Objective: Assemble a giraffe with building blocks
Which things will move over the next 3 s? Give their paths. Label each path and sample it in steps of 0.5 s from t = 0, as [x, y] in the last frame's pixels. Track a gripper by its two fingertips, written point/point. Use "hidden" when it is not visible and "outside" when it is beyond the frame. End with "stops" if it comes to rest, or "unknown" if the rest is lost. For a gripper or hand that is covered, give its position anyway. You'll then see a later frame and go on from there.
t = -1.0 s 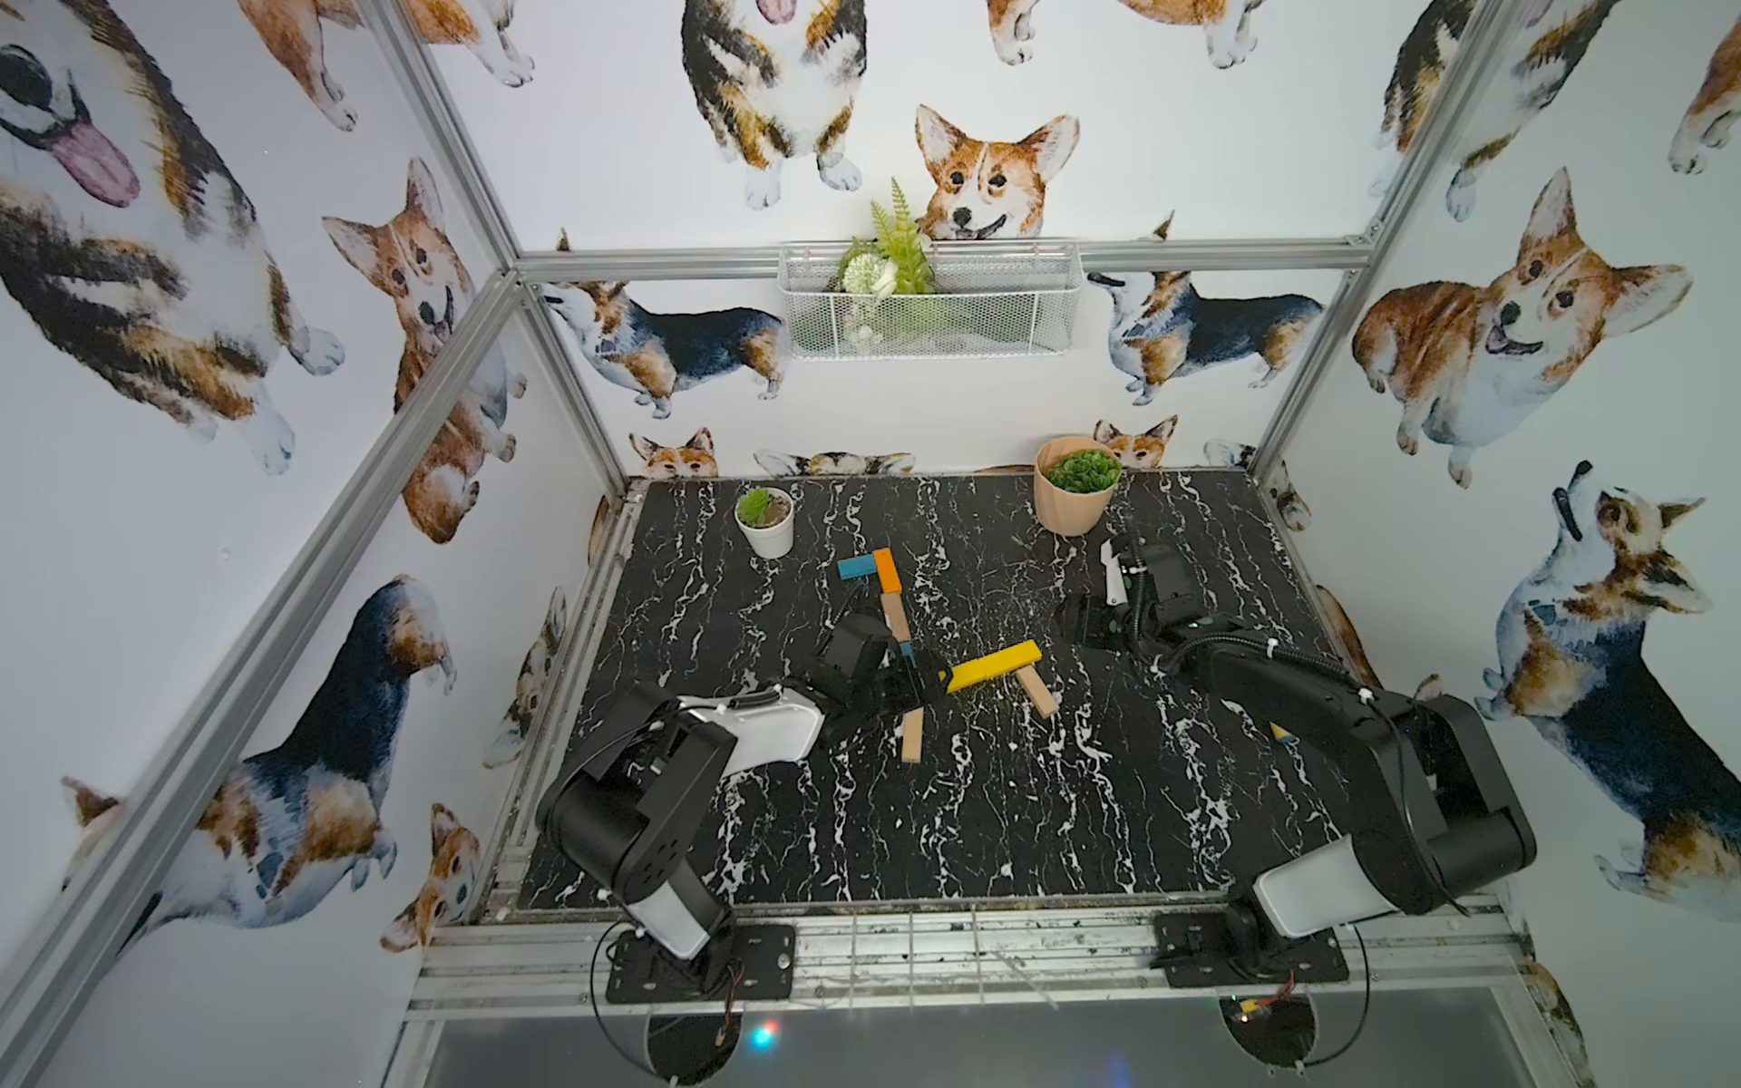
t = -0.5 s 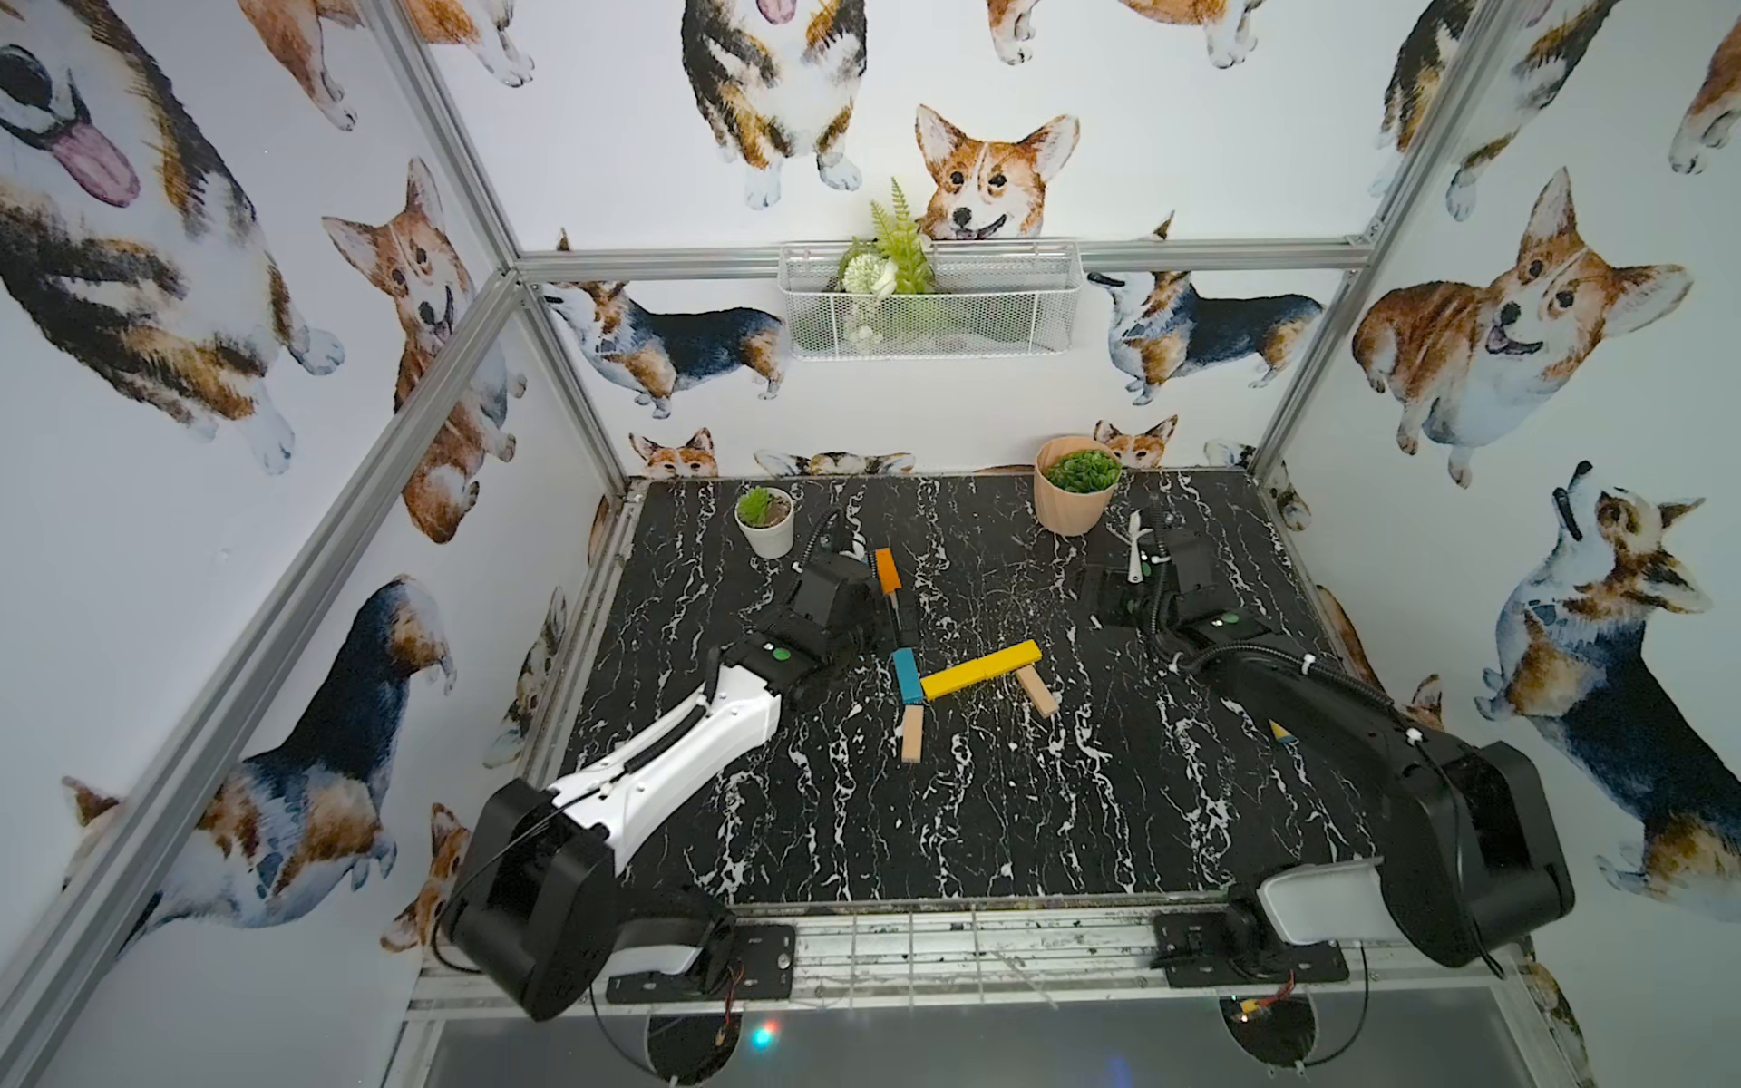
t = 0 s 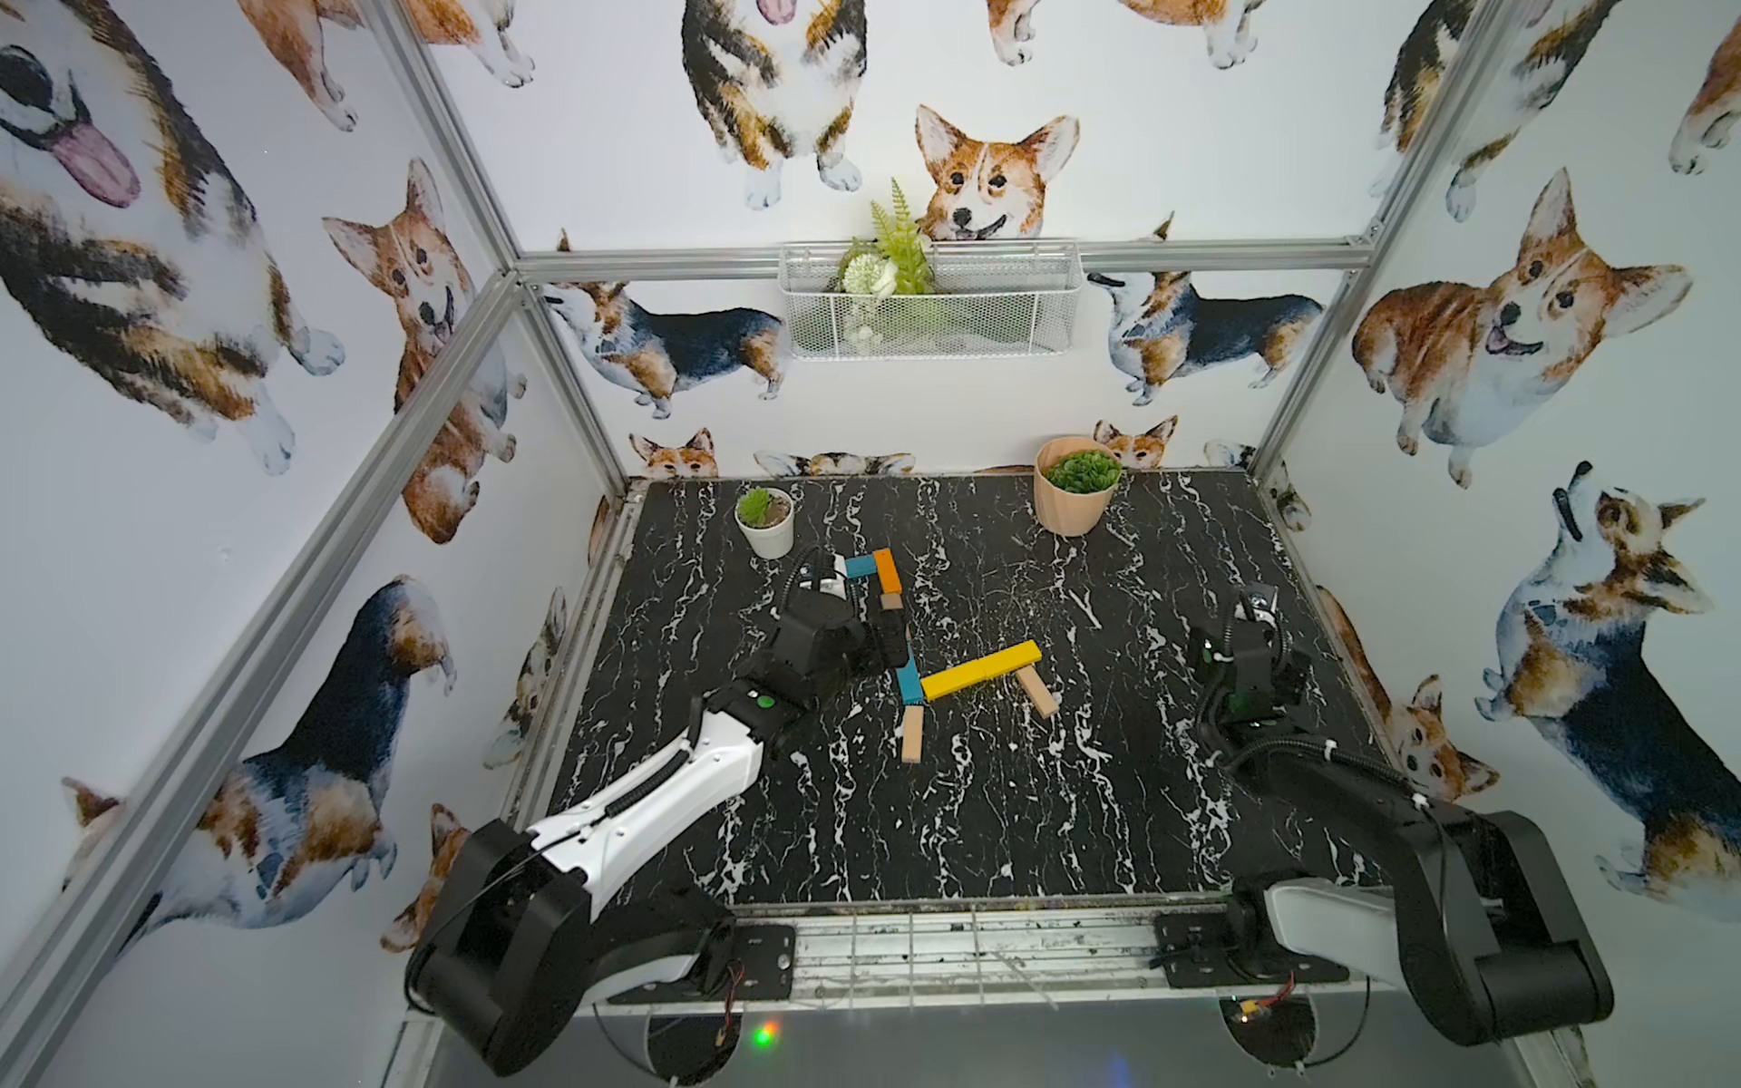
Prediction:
left gripper: [900, 658]/[898, 615] [880, 665]/[881, 625] [853, 689]/[863, 657] [825, 702]/[836, 673] [790, 685]/[794, 653] stops

